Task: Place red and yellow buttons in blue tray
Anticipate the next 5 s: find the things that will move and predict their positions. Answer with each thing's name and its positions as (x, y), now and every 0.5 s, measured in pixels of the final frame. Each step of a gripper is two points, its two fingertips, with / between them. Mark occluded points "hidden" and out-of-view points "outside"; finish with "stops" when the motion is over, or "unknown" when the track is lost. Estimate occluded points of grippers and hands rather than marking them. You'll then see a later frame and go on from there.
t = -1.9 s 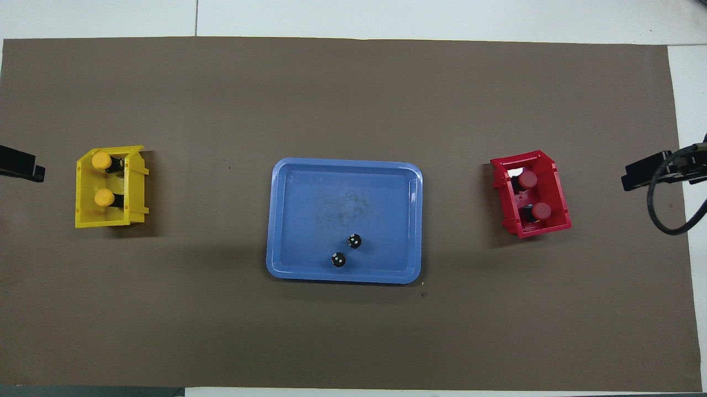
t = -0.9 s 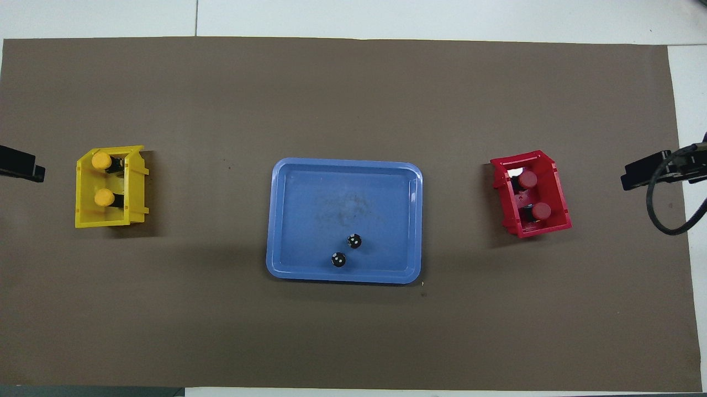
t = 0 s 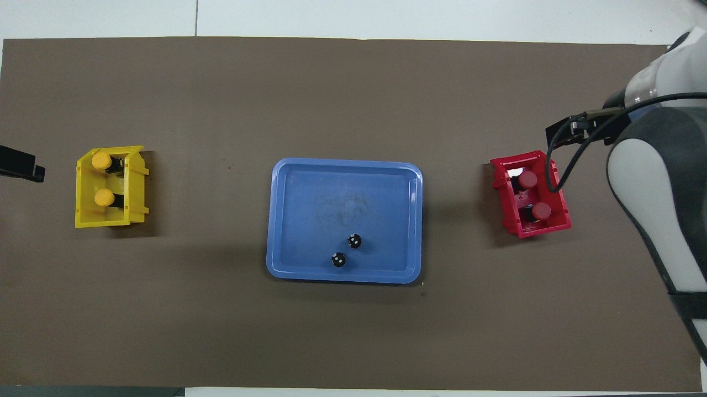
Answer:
red button: (525, 180) (525, 180) (525, 180) hidden hidden (531, 164) hidden hidden (358, 183) stops
robot's left gripper: (36, 174)/outside (33, 172)/outside (30, 170)/outside (44, 171)/outside (49, 169)/outside (46, 168)/(4, 170) (71, 162)/(38, 163) (93, 155)/(65, 155) (107, 153)/(79, 152) (115, 159)/(88, 158) (95, 153)/(77, 152)
robot's right gripper: (597, 139)/(547, 143) (546, 155)/(514, 157) (537, 167)/(509, 169) (538, 173)/(512, 175) (532, 176)/(514, 178) (543, 155)/(524, 157) (400, 163)/(381, 161) (367, 179)/(350, 177) (395, 163)/(355, 156) (528, 163)/(481, 164) (553, 184)/(518, 190)

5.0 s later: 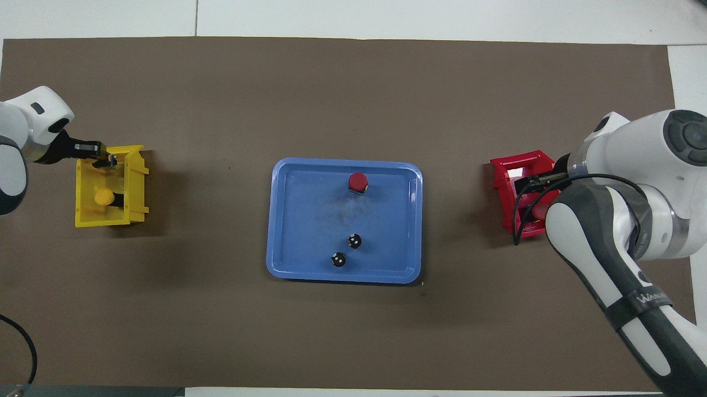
red button: (537, 212) (537, 212) (537, 212) (537, 212) hidden hidden hidden (394, 195) stops
yellow button: (103, 160) (142, 147) (264, 159) (315, 175) stops
yellow button: (108, 198) (108, 198) (108, 198) (108, 198) hidden (108, 198) (108, 198) (108, 198) (108, 198) (106, 178) (171, 170)
robot's left gripper: (91, 152)/(72, 151) (164, 137)/(143, 139) (278, 152)/(259, 152) (322, 171)/(305, 171) (325, 175)/(296, 176) (215, 155)/(167, 162) (70, 151)/(26, 156) (104, 170)/(70, 173) (115, 193)/(83, 194) (99, 184)/(81, 185) (190, 153)/(170, 156)
robot's right gripper: (550, 185)/(517, 191) (545, 195)/(518, 201) (545, 200)/(521, 205) (542, 210)/(524, 215) (552, 192)/(534, 196) (458, 170)/(438, 169) (399, 192)/(381, 191) (416, 188)/(381, 185) (551, 159)/(500, 147) (700, 171)/(639, 165) outside/(656, 173)

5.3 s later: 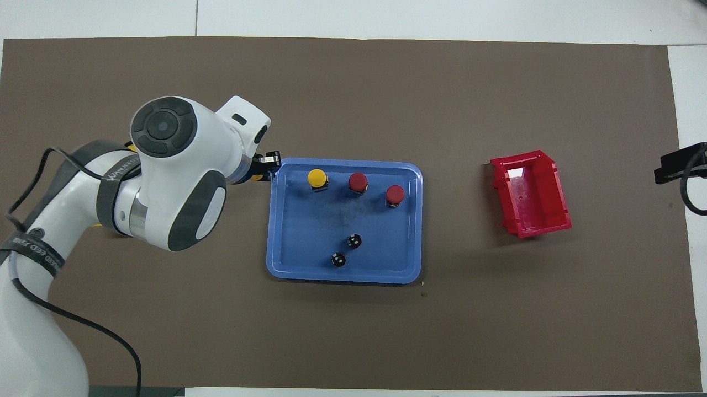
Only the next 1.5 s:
yellow button: (258, 175) (286, 187) stops
robot's left gripper: (261, 169)/(243, 172) (291, 182)/(273, 185) (289, 188)/(269, 191) (276, 177)/(233, 186)
robot's right gripper: outside/(659, 177) outside/(657, 173) outside/(659, 177) (704, 178)/(643, 177)

